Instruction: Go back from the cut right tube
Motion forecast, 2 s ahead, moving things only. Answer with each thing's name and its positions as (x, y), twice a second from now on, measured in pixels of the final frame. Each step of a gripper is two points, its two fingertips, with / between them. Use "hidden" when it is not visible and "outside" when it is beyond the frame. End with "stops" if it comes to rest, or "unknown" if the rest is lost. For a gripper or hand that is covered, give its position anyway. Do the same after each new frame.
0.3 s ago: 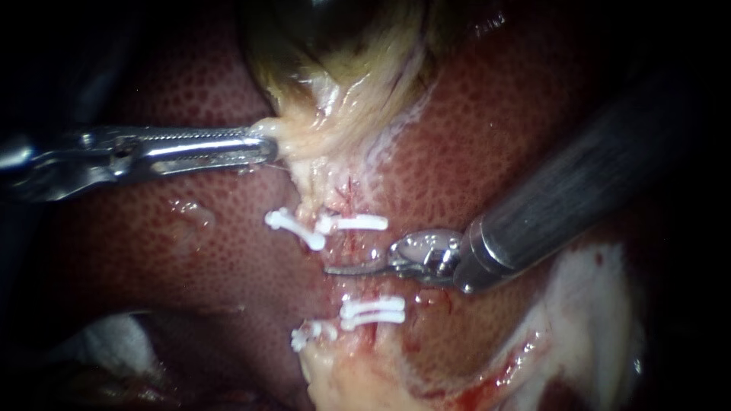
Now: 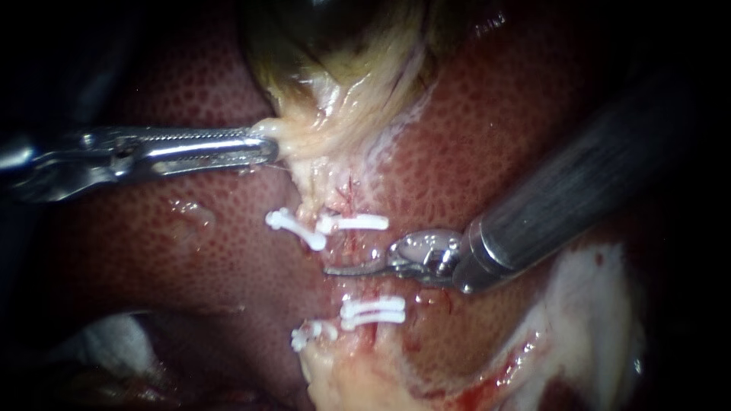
right gripper: (323, 269)/(324, 272) (336, 268)/(341, 294) (378, 249)/(387, 294) (434, 214)/(445, 269) (442, 202)/(451, 259)

